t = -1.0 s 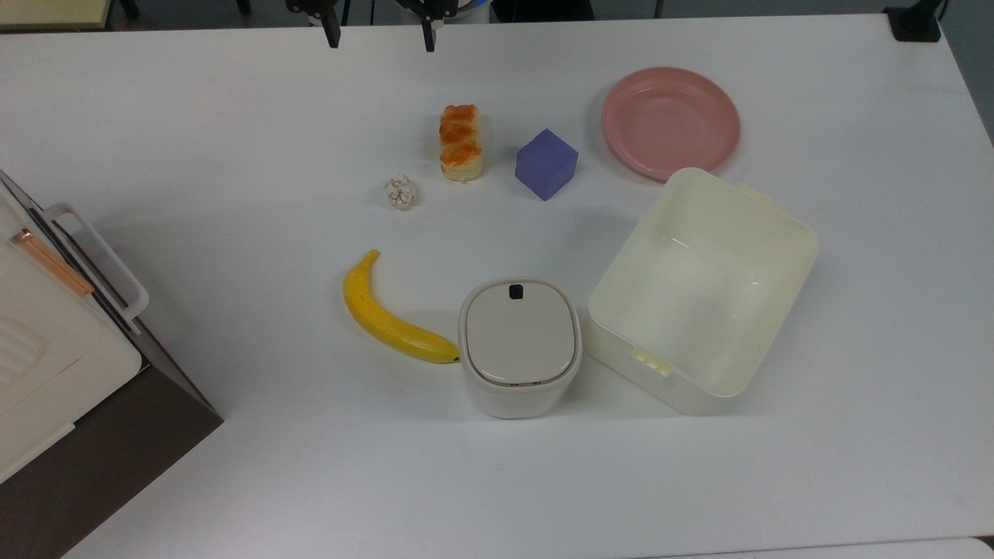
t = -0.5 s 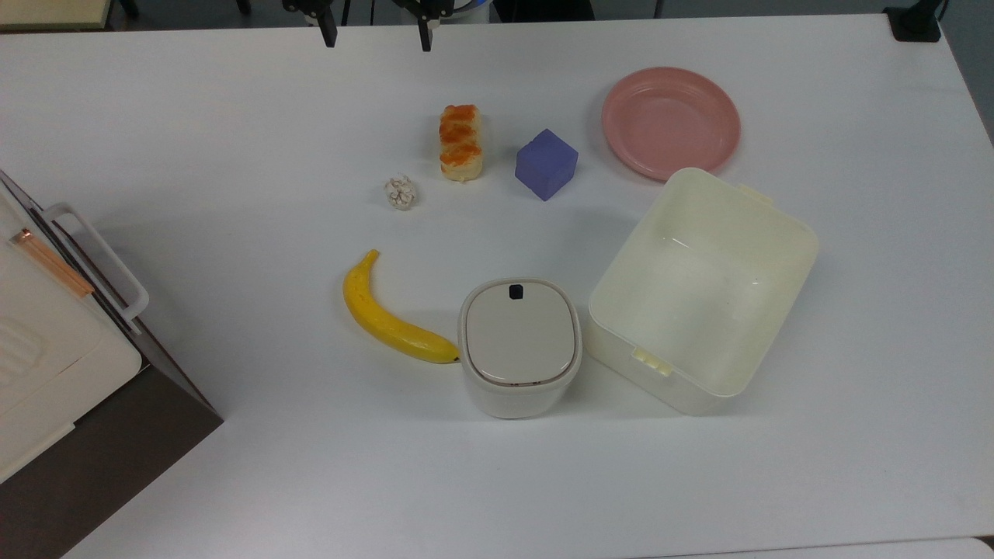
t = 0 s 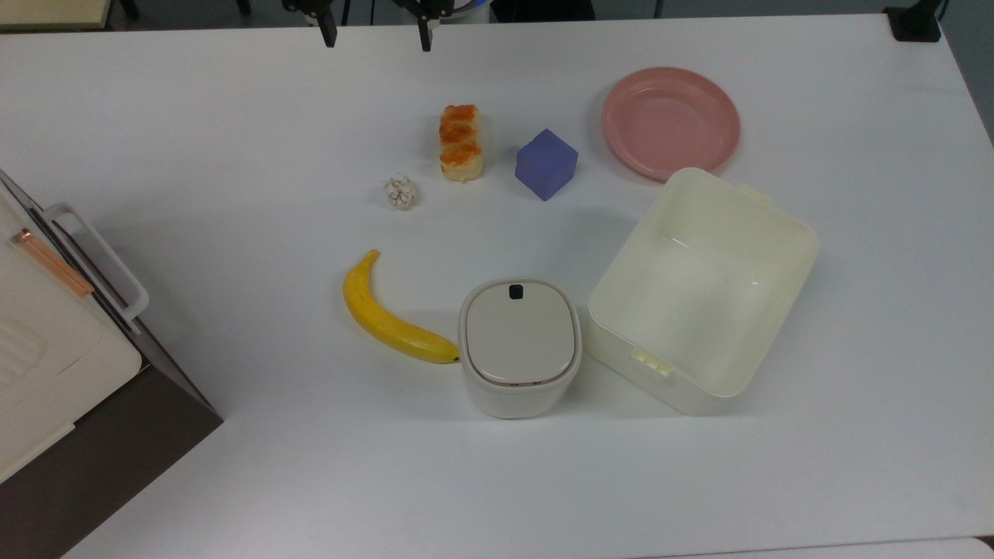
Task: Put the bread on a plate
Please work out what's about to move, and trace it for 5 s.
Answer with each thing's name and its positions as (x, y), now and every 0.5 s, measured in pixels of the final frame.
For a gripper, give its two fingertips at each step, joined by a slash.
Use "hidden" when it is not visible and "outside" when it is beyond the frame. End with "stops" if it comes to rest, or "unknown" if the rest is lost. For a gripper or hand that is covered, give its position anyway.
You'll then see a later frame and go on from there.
golden bread roll: (461, 143) (461, 143) (461, 143) (461, 143) (461, 143) (461, 143) (471, 143) (472, 128) (530, 108) (662, 101) (663, 138)
gripper: (336, 40)/(421, 43) (335, 40)/(420, 44) (352, 42)/(434, 45) (398, 65)/(471, 64) (413, 112)/(476, 110) (425, 137)/(484, 134) (451, 152)/(499, 149) (451, 145)/(484, 144) (516, 116)/(551, 114) (639, 106)/(679, 104) (650, 113)/(711, 109)

